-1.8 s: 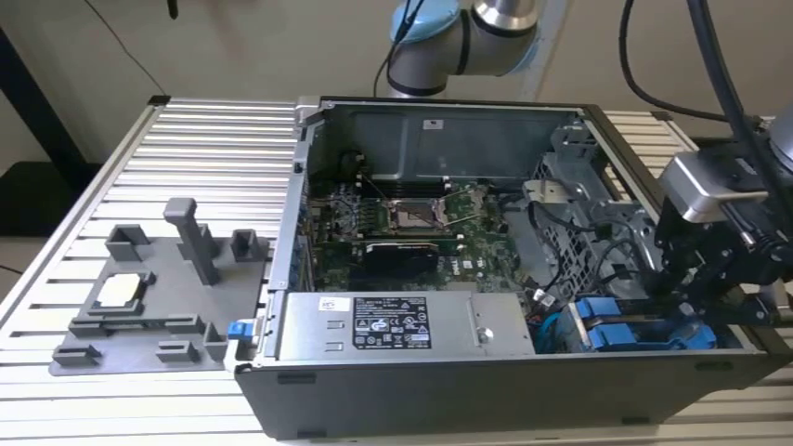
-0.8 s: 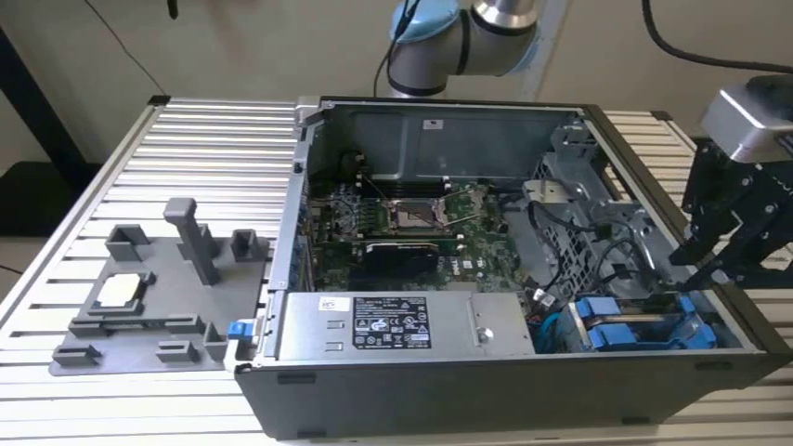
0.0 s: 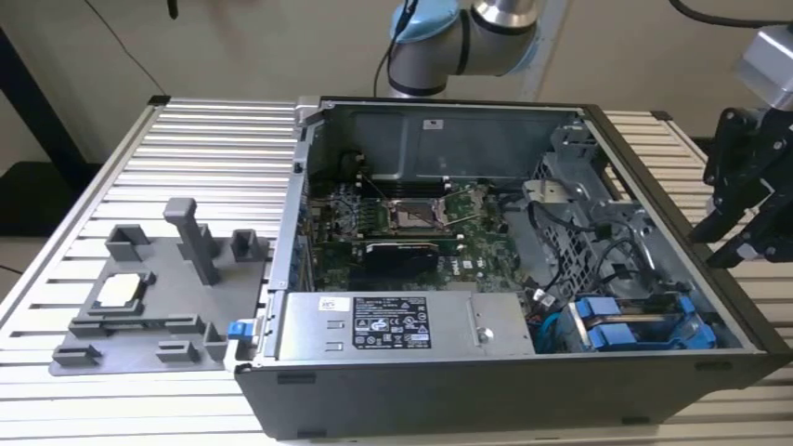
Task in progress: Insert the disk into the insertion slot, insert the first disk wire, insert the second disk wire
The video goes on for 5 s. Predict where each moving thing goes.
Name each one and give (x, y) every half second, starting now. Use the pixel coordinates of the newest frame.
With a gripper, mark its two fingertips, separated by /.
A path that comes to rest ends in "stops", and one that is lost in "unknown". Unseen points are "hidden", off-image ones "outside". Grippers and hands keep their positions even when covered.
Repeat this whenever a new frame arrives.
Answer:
gripper: (703, 239)/(719, 262) (701, 237)/(717, 259) (687, 220)/(702, 241) (673, 203)/(687, 222) (666, 197)/(679, 215) (651, 198)/(664, 217) (634, 200)/(647, 219) (619, 204)/(630, 222) (606, 207)/(617, 226) (602, 213)/(614, 231) (603, 218)/(616, 235)

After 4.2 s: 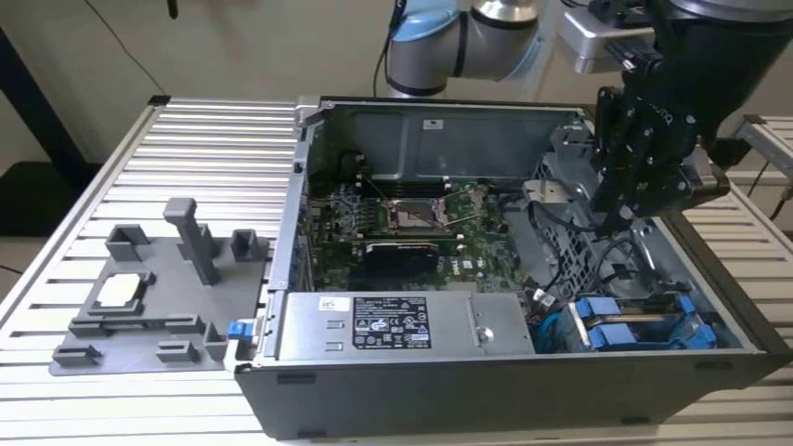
gripper: (603, 209)/(614, 227) (603, 216)/(615, 234) (602, 217)/(615, 234) (602, 219)/(615, 236) (597, 218)/(611, 233) (598, 221)/(613, 236) (595, 223)/(609, 237) (594, 227)/(608, 241) (596, 231)/(604, 239) stops

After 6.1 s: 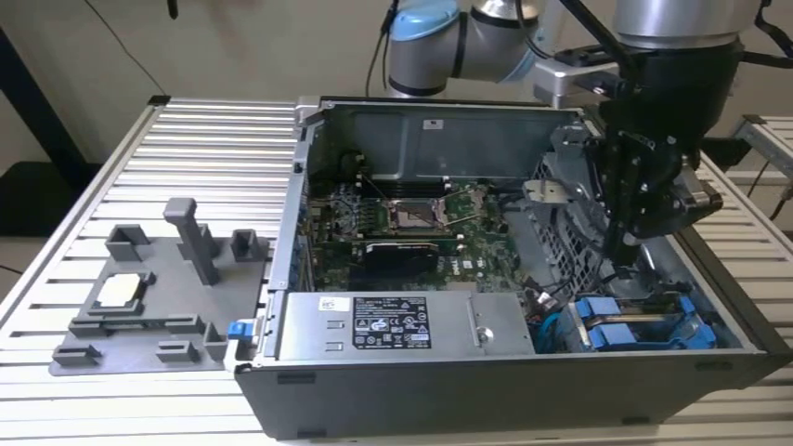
black disk cable: (575, 238) (585, 244) (592, 250) (594, 251) (592, 249) (585, 245) stops
gripper: (617, 254)/(621, 258) (629, 270)/(633, 274) (641, 287)/(646, 291) (646, 294)/(651, 298) (640, 286)/(644, 291) (630, 273)/(634, 278) (621, 259)/(624, 264) (617, 251)/(620, 256) (619, 257)/(622, 262) (624, 260)/(627, 265) (629, 264)/(632, 269)

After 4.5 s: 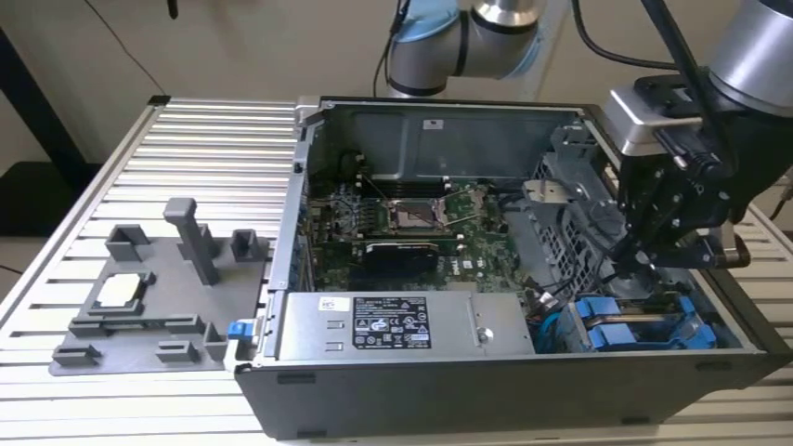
black disk cable: (580, 239) (582, 241) (584, 242) (586, 244) (587, 245) (589, 246) stops
gripper: (624, 260)/(627, 265) (629, 264)/(632, 269) (633, 267)/(636, 272) (634, 272)/(637, 277) (634, 276)/(637, 282) (635, 280)/(638, 286) (637, 282)/(640, 288) (638, 284)/(641, 290) (638, 285)/(641, 291) stops

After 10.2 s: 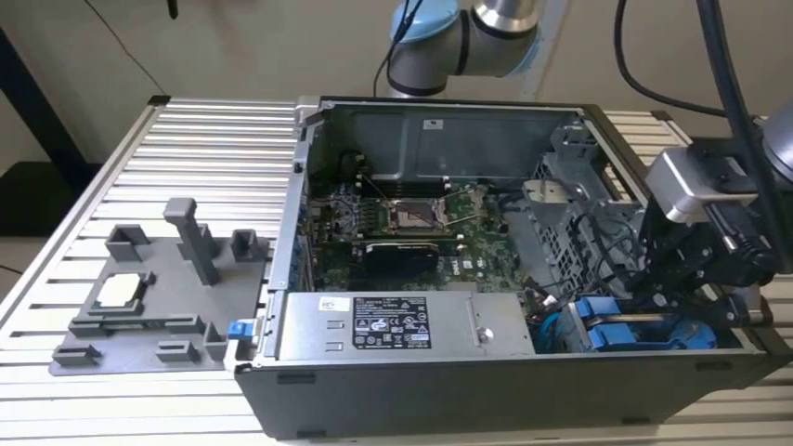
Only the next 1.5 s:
gripper: (637, 289)/(644, 302) (640, 285)/(647, 299) (645, 279)/(652, 293) (654, 269)/(661, 283)

